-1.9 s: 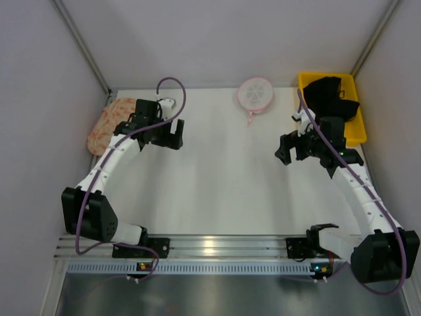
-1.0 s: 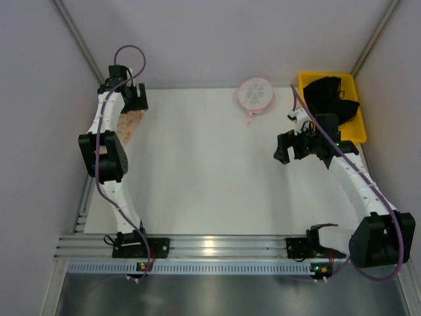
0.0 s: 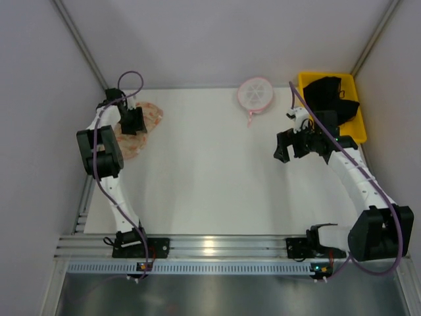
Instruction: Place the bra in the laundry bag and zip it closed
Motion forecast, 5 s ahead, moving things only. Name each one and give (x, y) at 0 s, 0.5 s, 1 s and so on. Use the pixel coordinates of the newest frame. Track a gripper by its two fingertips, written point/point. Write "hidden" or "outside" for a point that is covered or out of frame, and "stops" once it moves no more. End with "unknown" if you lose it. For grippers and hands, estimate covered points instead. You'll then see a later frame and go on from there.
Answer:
pink patterned laundry bag: (134, 130) (173, 145) (173, 145) (173, 145) (173, 145) (173, 145) (173, 145) (173, 145) (174, 139) (194, 147) (227, 161)
robot's left gripper: (138, 135)/(148, 133) (176, 147)/(187, 143) (144, 117)/(155, 115) (147, 133)/(157, 133) (144, 125)/(154, 125) (146, 129)/(154, 129) (155, 132)/(156, 132) (154, 129)/(154, 129) (157, 103)/(157, 103) (244, 136)/(244, 136) (250, 134)/(256, 135)
robot's right gripper: (275, 155)/(293, 147) (273, 153)/(291, 145) (273, 152)/(290, 143) (273, 153)/(290, 145) (273, 154)/(290, 145) (273, 155)/(289, 147) (273, 155)/(289, 147) (272, 154)/(289, 146) (271, 150)/(288, 142) (276, 145)/(294, 138) (280, 148)/(297, 142)

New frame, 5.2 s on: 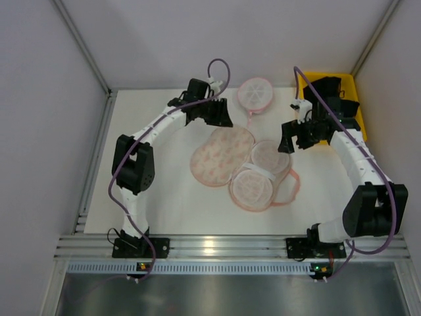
pink patterned laundry bag: (243, 168) (243, 168) (230, 166) (213, 164) (207, 163) stops
black bra: (328, 99) (328, 99) (328, 100) (329, 102) (329, 102) (329, 102) (328, 101) (320, 91) (311, 80) (277, 103) (248, 121)
robot's left gripper: (228, 125)/(233, 126) (219, 141)/(223, 142) (184, 154)/(189, 155) (177, 144)/(186, 145) (183, 133)/(194, 134) (181, 137)/(193, 138) (179, 139)/(191, 140) (181, 125)/(194, 127) (180, 123)/(195, 126) (168, 127)/(184, 126) (169, 131)/(185, 129)
robot's right gripper: (279, 150)/(296, 144) (279, 158)/(295, 152) (280, 150)/(296, 146) (314, 94)/(333, 92) (330, 114)/(342, 111) (329, 122)/(341, 119) (332, 118)/(332, 118) (350, 69)/(350, 69) (333, 62)/(333, 62) (279, 69)/(279, 69) (241, 101)/(241, 101)

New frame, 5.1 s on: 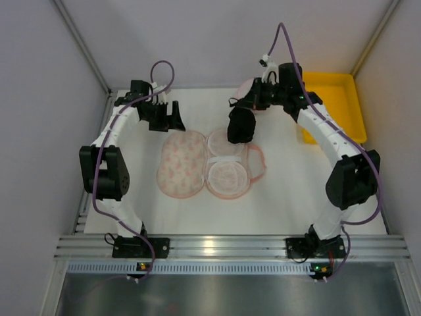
black bra: (241, 124) (238, 132) (233, 147) (230, 154) (230, 154) (230, 152) (229, 149) (228, 151) (228, 158) stops
robot's left gripper: (169, 131)/(185, 129) (169, 131)/(185, 129) (172, 135)/(187, 136) (197, 151)/(203, 167) (218, 164)/(216, 181) (218, 172)/(218, 172) (220, 161)/(220, 161) (226, 167)/(226, 167) (225, 159)/(226, 168) (223, 148)/(227, 158) (225, 155)/(225, 155)
robot's right gripper: (238, 105)/(238, 105) (231, 116)/(231, 116) (222, 143)/(237, 143) (242, 108)/(253, 104) (245, 131)/(256, 126) (248, 135)/(249, 134) (241, 130)/(241, 130) (233, 131)/(233, 131) (230, 132)/(240, 126) (245, 120)/(259, 114) (252, 126)/(266, 121)

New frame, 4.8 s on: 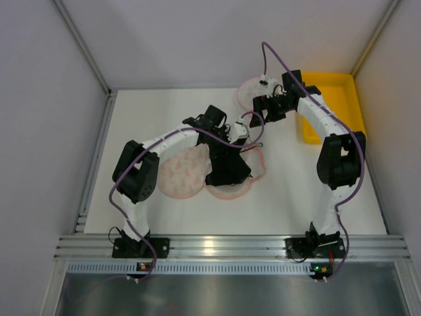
robot's left gripper: (225, 154)/(225, 155) (224, 150)/(227, 159) (225, 154)/(226, 156) (222, 148)/(222, 148) (223, 154)/(224, 157) (224, 156)/(225, 158) (225, 154)/(225, 154) (234, 136)/(234, 136) (232, 138)/(232, 138) (227, 147)/(228, 148) (215, 132)/(223, 136)
robot's right gripper: (251, 126)/(265, 122) (252, 126)/(266, 122) (252, 129)/(266, 125) (252, 128)/(266, 125) (252, 129)/(266, 125) (253, 134)/(265, 131) (253, 135)/(265, 131) (254, 135)/(266, 132) (254, 135)/(266, 132) (256, 140)/(266, 137) (255, 148)/(259, 147)

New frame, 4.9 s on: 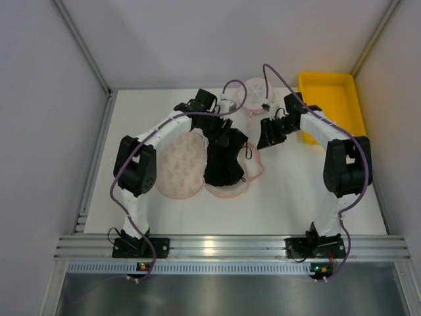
pink patterned laundry bag: (206, 163) (206, 163) (206, 163) (206, 163) (206, 163) (206, 163) (206, 163) (206, 163) (206, 163) (205, 163) (196, 159)
black bra: (225, 158) (225, 158) (225, 158) (225, 158) (225, 158) (224, 158) (224, 158) (224, 158) (224, 158) (223, 158) (215, 157)
robot's left gripper: (220, 140)/(228, 145) (207, 125)/(217, 129) (206, 124)/(216, 129) (202, 126)/(212, 130) (192, 127)/(202, 130) (187, 129)/(197, 133) (199, 145)/(205, 155) (214, 160)/(215, 168) (155, 153)/(164, 153) (155, 170)/(162, 168) (156, 161)/(156, 161)
robot's right gripper: (258, 148)/(263, 147) (248, 153)/(252, 152) (248, 158)/(252, 157) (250, 156)/(250, 156) (232, 139)/(232, 139) (219, 158)/(220, 157) (225, 152)/(232, 146) (248, 151)/(255, 149) (264, 155)/(271, 154) stops

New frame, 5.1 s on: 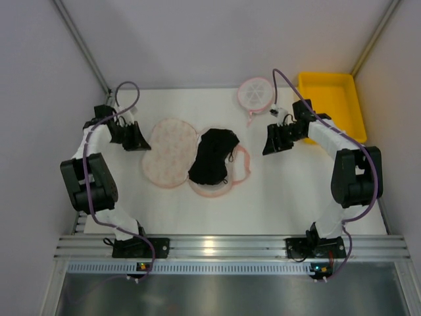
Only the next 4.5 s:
pink patterned laundry bag: (193, 157) (197, 157) (201, 164) (194, 169) (197, 171) (199, 170) (199, 170) (214, 162) (217, 155) (214, 155)
black bra: (212, 157) (201, 153) (205, 160) (193, 168) hidden hidden hidden hidden hidden hidden
robot's left gripper: (151, 149)/(151, 149) (191, 132)/(191, 132) (215, 171)/(216, 171) (193, 186)/(193, 188) (185, 186)/(184, 187) (185, 183)/(182, 185) (186, 180)/(182, 183) (187, 167)/(181, 176) (181, 145)/(188, 152) (192, 167)/(200, 164)
robot's right gripper: (263, 154)/(270, 152) (262, 152)/(269, 151) (262, 151)/(268, 150) (257, 126)/(266, 124) (229, 138)/(238, 135) (213, 150)/(217, 148) (209, 160)/(209, 160) (229, 153)/(229, 153) (234, 152)/(234, 152) (231, 156)/(231, 156)

